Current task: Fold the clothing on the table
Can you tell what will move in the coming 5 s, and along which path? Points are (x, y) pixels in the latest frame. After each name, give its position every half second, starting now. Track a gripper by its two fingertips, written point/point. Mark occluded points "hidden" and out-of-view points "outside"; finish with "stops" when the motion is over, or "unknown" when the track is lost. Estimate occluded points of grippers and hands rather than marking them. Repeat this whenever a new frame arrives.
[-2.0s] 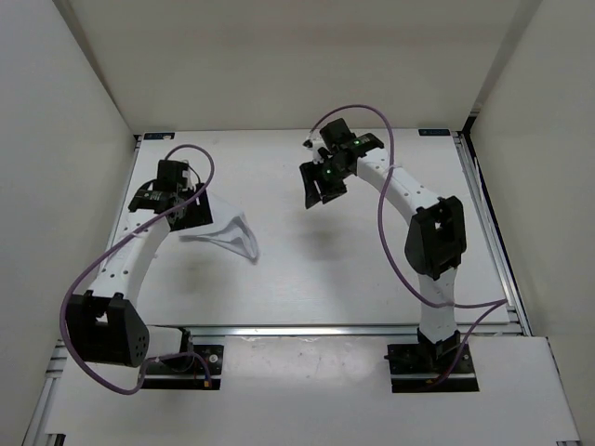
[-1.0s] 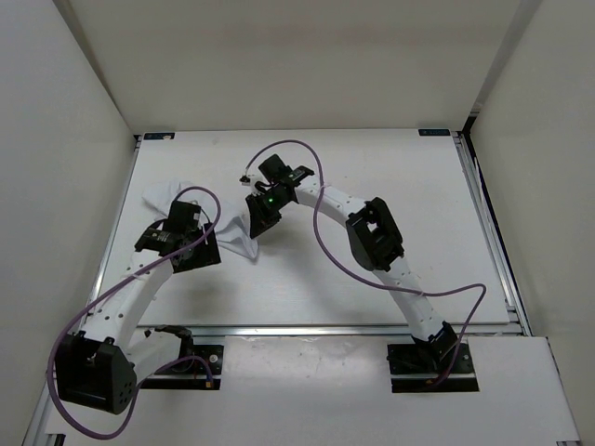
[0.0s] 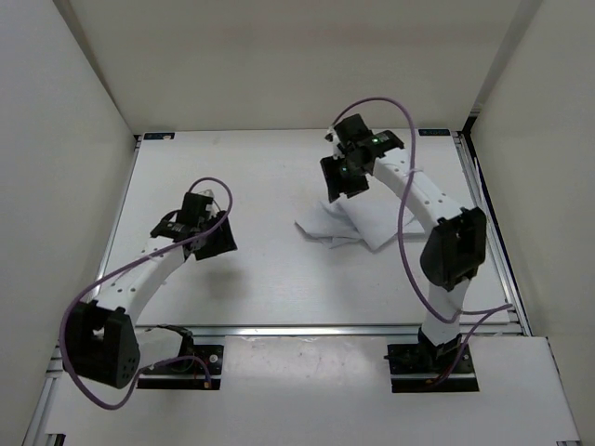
white garment: (366, 222) (366, 222) (357, 225) (325, 235) (302, 241) (305, 241) (306, 241) (336, 244) (354, 247) stops
robot's left gripper: (216, 252)/(235, 247) (225, 248)/(242, 242) (218, 256)/(235, 250) (226, 258)/(242, 253) (220, 263)/(235, 257) (238, 246)/(252, 242) (241, 242)/(254, 238) (258, 211)/(263, 210) (272, 217)/(276, 216) (290, 250)/(290, 250) (289, 253)/(289, 253)
robot's right gripper: (331, 200)/(347, 196) (316, 222)/(329, 217) (320, 219)/(320, 219) (308, 156)/(308, 156) (372, 245)/(390, 252) (350, 241)/(369, 238) (364, 245)/(364, 245) (396, 222)/(396, 222) (379, 239)/(401, 243) (340, 230)/(359, 229) (343, 236)/(358, 233)

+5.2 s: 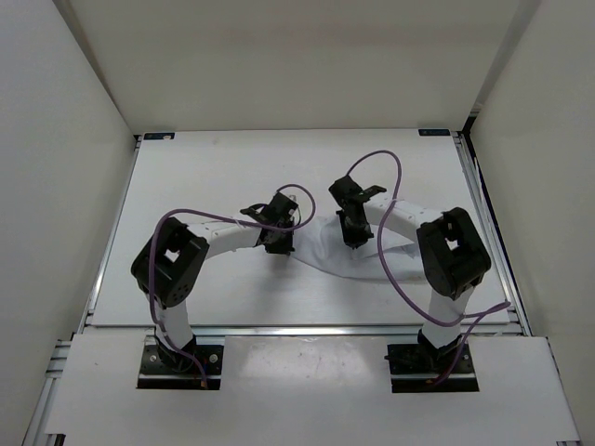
white garment: (357, 248) (359, 240) (373, 221) (373, 221) (373, 221) (373, 221) (338, 223) (320, 226) (318, 229) (318, 229) (323, 230)
robot's left gripper: (288, 253)/(288, 253) (287, 253)/(287, 253) (273, 257)/(273, 257) (269, 260)/(269, 260) (266, 262)/(266, 262) (266, 263)/(266, 263) (261, 261)/(261, 261) (252, 245)/(256, 243) (268, 273)/(276, 267) (273, 267)/(280, 259) (271, 267)/(277, 259)
robot's right gripper: (355, 246)/(355, 246) (373, 199)/(373, 199) (410, 186)/(424, 187) (394, 220)/(408, 220) (406, 244)/(419, 247) (412, 241)/(420, 243) (356, 246)/(356, 246) (338, 212)/(344, 214) (374, 215)/(383, 220) (363, 222)/(370, 230) (373, 239)/(373, 239)

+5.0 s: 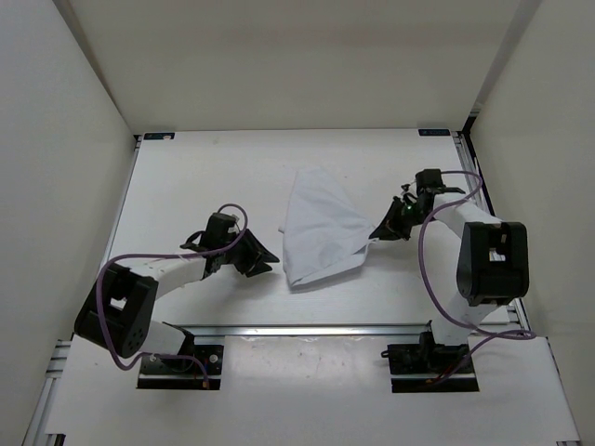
white garment: (324, 230) (304, 210) (326, 237) (330, 249) (327, 251) (324, 248) (325, 248) (324, 251) (322, 257) (341, 230) (353, 212)
robot's left gripper: (271, 267)/(277, 259) (261, 261)/(267, 253) (261, 267)/(266, 259) (272, 272)/(279, 264) (263, 267)/(269, 259) (256, 264)/(263, 256) (255, 264)/(262, 256) (251, 267)/(257, 259) stops
robot's right gripper: (371, 238)/(371, 238) (301, 185)/(301, 185) (374, 234)/(374, 234) (388, 277)/(394, 279) (358, 252)/(375, 248) (389, 232)/(406, 227) (339, 235)/(356, 222) (314, 259)/(324, 246) (313, 260)/(313, 260) (366, 163)/(370, 163) (356, 193)/(373, 191)

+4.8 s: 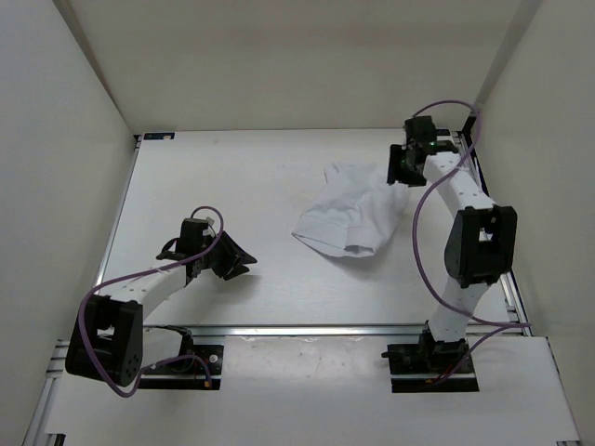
white garment: (353, 212) (353, 212) (354, 215) (359, 220) (359, 220) (359, 227) (357, 253) (356, 266) (352, 263) (343, 256) (334, 250)
robot's left gripper: (248, 268)/(255, 260) (256, 266)/(263, 258) (254, 266)/(260, 258) (250, 266)/(257, 258) (248, 266)/(254, 258) (247, 268)/(253, 260) (246, 271)/(252, 263) (263, 257)/(270, 251) (279, 277)/(288, 271) (298, 284)/(298, 284) (270, 249)/(270, 249)
robot's right gripper: (390, 183)/(407, 184) (357, 241)/(372, 241) (361, 264)/(373, 264) (338, 243)/(351, 235) (354, 254)/(363, 244) (352, 243)/(352, 243) (354, 289)/(355, 288) (357, 277)/(365, 273) (379, 264)/(387, 266) (385, 273)/(393, 275) (381, 280)/(391, 284)

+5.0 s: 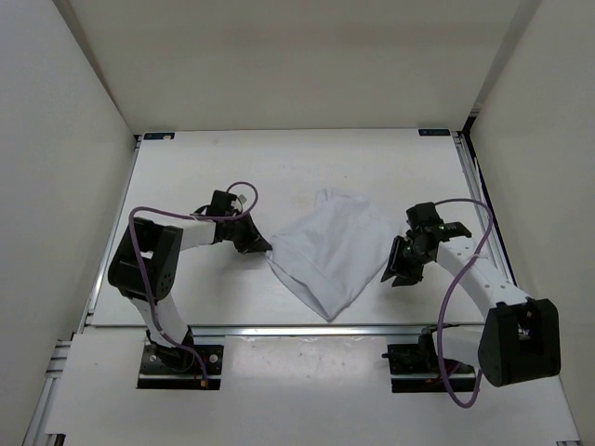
white garment: (334, 250) (336, 255) (333, 258) (333, 258) (327, 249) (323, 235) (324, 236) (325, 238) (327, 225) (330, 212) (333, 200)
robot's left gripper: (271, 249)/(271, 249) (273, 277)/(273, 277) (274, 280)/(274, 280) (272, 280)/(272, 280) (262, 284)/(262, 284) (279, 272)/(279, 272) (279, 277)/(279, 277) (277, 280)/(277, 280) (274, 282)/(274, 282) (273, 283)/(273, 283) (285, 202)/(285, 202)
robot's right gripper: (383, 280)/(392, 283) (357, 301)/(364, 305) (367, 312)/(373, 317) (364, 312)/(367, 314) (385, 291)/(385, 291) (371, 262)/(372, 262) (389, 279)/(395, 281) (387, 262)/(398, 267) (371, 279)/(371, 279) (389, 289)/(389, 289) (379, 200)/(379, 200)

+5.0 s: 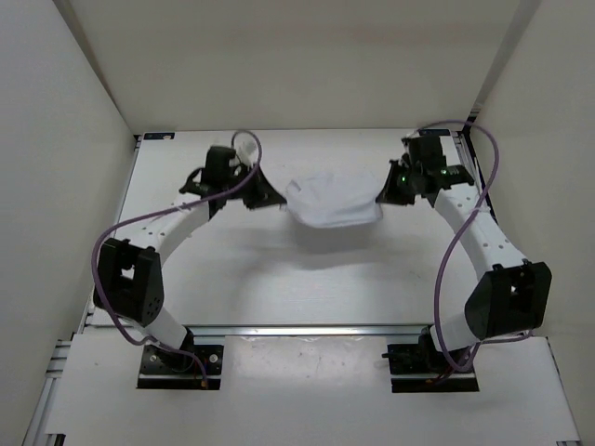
white garment: (333, 200) (333, 209) (331, 197) (328, 169) (331, 179) (333, 189) (335, 199) (337, 208) (338, 215) stops
robot's left gripper: (285, 201)/(285, 201) (263, 173)/(263, 173) (259, 160)/(259, 160) (265, 161)/(265, 161) (254, 154)/(254, 154) (277, 184)/(277, 184) (287, 183)/(287, 183) (300, 219)/(300, 219) (298, 229)/(298, 229) (287, 236)/(300, 226) (295, 199)/(295, 199)
robot's right gripper: (379, 200)/(379, 200) (370, 180)/(370, 180) (398, 165)/(398, 165) (386, 159)/(386, 159) (394, 156)/(394, 156) (373, 181)/(373, 181) (381, 165)/(381, 165) (386, 193)/(386, 193) (390, 204)/(390, 204) (394, 216)/(399, 218) (371, 197)/(382, 199)

